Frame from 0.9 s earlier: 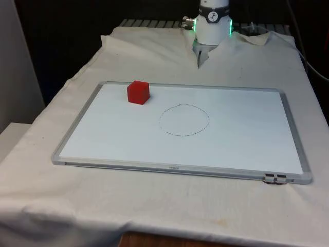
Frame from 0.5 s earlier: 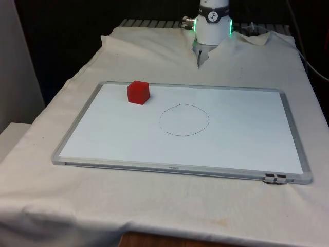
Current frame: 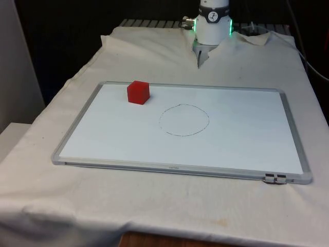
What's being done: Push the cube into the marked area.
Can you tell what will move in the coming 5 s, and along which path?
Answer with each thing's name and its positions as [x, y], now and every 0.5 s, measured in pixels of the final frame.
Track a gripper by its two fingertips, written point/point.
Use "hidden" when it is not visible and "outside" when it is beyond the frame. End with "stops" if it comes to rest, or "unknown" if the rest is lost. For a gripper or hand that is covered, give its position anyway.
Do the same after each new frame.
red cube: [138, 93] [138, 93] [138, 93] [138, 93] [138, 93] [138, 93] [138, 93] [138, 93] [138, 93] [141, 93] [150, 95]
black robot gripper: outside outside [170, 5]/[173, 5] [159, 19]/[162, 19] [148, 34]/[151, 34] [137, 48]/[140, 48] [126, 60]/[129, 60] [114, 72]/[117, 72] [120, 84]/[123, 84] [130, 89]/[133, 89] [140, 91]/[143, 91]

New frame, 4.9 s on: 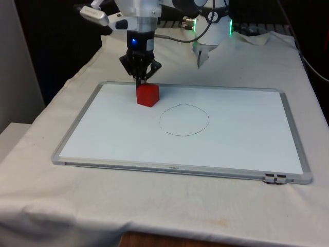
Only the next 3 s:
red cube: [148, 95] [158, 97] [173, 101] [186, 105] [191, 108] stops
black robot gripper: [138, 91]/[141, 91] [149, 92]/[152, 92] [163, 95]/[165, 95] [176, 100]/[178, 99] [177, 99]/[180, 99] [171, 95]/[174, 94] [164, 95]/[167, 95]

